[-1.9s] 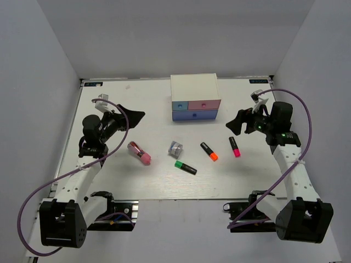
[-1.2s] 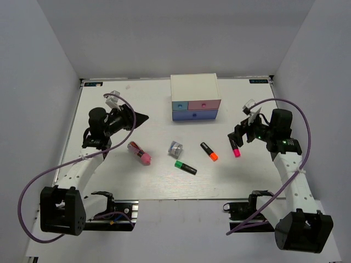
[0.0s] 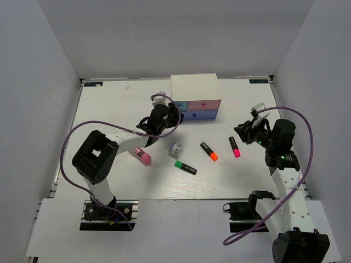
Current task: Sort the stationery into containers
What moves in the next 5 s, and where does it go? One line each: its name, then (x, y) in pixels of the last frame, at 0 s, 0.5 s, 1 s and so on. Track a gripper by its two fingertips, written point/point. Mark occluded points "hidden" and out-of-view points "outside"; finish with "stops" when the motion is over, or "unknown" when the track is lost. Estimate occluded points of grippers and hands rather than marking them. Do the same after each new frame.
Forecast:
small light blue drawer: (180, 105) (180, 105) (180, 105) (180, 105) (180, 110) (181, 114) stops
robot's left gripper: (175, 118)/(183, 115) (174, 113)/(182, 110) (177, 109)/(184, 106) (179, 107)/(182, 106) (179, 115)/(182, 114) (180, 123)/(183, 123) (175, 123)/(187, 121) (170, 126)/(184, 131) (171, 143)/(185, 153) (167, 146)/(181, 154) (170, 147)/(180, 152)
robot's right gripper: (235, 127)/(238, 125) (236, 127)/(239, 125) (236, 127)/(239, 125) (236, 127)/(240, 125) (237, 127)/(241, 124) (237, 127)/(241, 124) (227, 138)/(237, 127) (225, 142)/(229, 134) (224, 145)/(230, 134) stops

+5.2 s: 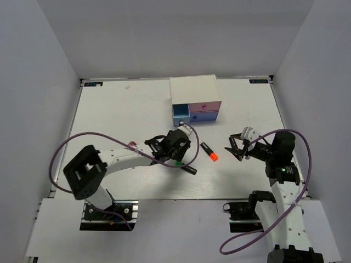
clear round jar of paper clips: hidden (189, 127) hidden hidden hidden hidden (183, 112) (182, 112) hidden (182, 112) (181, 112)
robot's left gripper: (172, 147)/(181, 153) (181, 124)/(190, 132) (185, 109)/(193, 118) (176, 103)/(184, 111) (177, 104)/(184, 112) (178, 100)/(183, 109) (177, 102)/(182, 111) (176, 106)/(180, 116) (175, 99)/(182, 114) (174, 118)/(175, 119) (180, 129)/(181, 129)
robot's right gripper: (225, 146)/(230, 135) (225, 147)/(230, 136) (224, 148)/(230, 136) (224, 149)/(229, 137) (224, 150)/(229, 138) (224, 150)/(229, 138) (224, 150)/(229, 138) (224, 150)/(229, 138) (224, 150)/(229, 138) (226, 145)/(226, 145) (226, 145)/(226, 144)

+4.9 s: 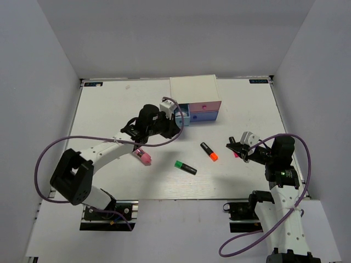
robot's left gripper: (180, 130)/(180, 130) (180, 118)/(180, 118) (180, 113)/(180, 113) (179, 107)/(179, 107) (179, 108)/(179, 108) (174, 115)/(184, 117) (149, 118)/(166, 118) (132, 131)/(150, 128) stops
robot's right gripper: (226, 145)/(226, 144) (226, 145)/(227, 144) (226, 145)/(227, 143) (226, 146)/(227, 144) (226, 146)/(228, 142) (223, 147)/(231, 134) (215, 124)/(220, 121) (202, 112)/(209, 113) (201, 106)/(206, 108) (203, 107)/(205, 108) (205, 113)/(207, 114)

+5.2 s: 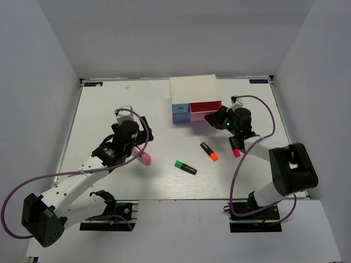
clear tube with pink cap: (139, 153) (139, 153) (139, 153) (140, 153) (144, 143) (158, 118) (194, 106) (207, 101) (210, 99) (207, 108) (206, 114)
robot's left gripper: (132, 134)/(150, 130) (133, 138)/(151, 134) (131, 151)/(147, 146) (133, 158)/(146, 151) (135, 155)/(143, 151) (153, 121)/(162, 122) (189, 107)/(194, 114) (204, 97)/(208, 105) (205, 100)/(210, 108) (205, 93)/(211, 105) (196, 89)/(196, 89)
robot's right gripper: (206, 117)/(208, 117) (205, 123)/(211, 124) (205, 124)/(213, 124) (206, 130)/(214, 130) (213, 126)/(221, 123) (222, 122)/(222, 122) (225, 120)/(225, 120) (226, 120)/(226, 120) (227, 119)/(227, 119) (226, 120)/(229, 118) (220, 125)/(220, 125)

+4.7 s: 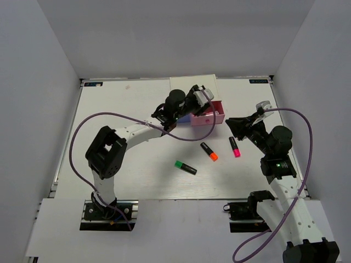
pink drawer: (207, 113) (207, 113) (207, 113) (206, 111) (204, 108) (203, 106) stops
robot's left gripper: (204, 94)/(210, 103) (173, 96)/(183, 102) (160, 120)/(175, 128) (161, 121)/(178, 129) (161, 121)/(178, 128) (161, 121)/(177, 128) stops
robot's right gripper: (227, 119)/(229, 118) (213, 133)/(214, 133) (211, 126)/(211, 126) (210, 117)/(210, 117) (205, 112)/(205, 112) (205, 107)/(205, 107) (202, 121)/(203, 118) (194, 128)/(199, 122) (192, 119)/(197, 118) (191, 119)/(196, 118) (190, 116)/(195, 116)

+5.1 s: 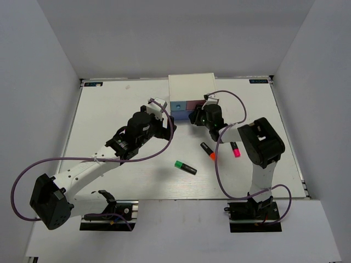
wide dark blue drawer: (192, 115) (192, 113) (196, 116) (197, 120) (198, 123) stops
black highlighter with orange cap: (209, 151) (209, 151) (209, 151) (209, 151) (209, 151) (209, 151) (209, 151) (209, 151) (210, 152) (212, 138) (209, 129)
robot's left gripper: (159, 119)/(176, 126) (159, 119)/(176, 126) (159, 119)/(176, 126) (160, 120)/(176, 127) (162, 120)/(178, 128) (163, 120)/(178, 129) (163, 120)/(178, 128) (163, 120)/(178, 128) (168, 123)/(179, 131) (181, 135)/(185, 147) (183, 142)/(186, 153)
robot's right gripper: (190, 115)/(195, 115) (192, 114)/(195, 114) (195, 117)/(197, 117) (197, 125)/(199, 126) (195, 133)/(203, 133) (198, 134)/(200, 133) (203, 146)/(208, 140) (207, 153)/(213, 146) (209, 156)/(211, 152) (207, 134)/(208, 128) (202, 119)/(201, 114)

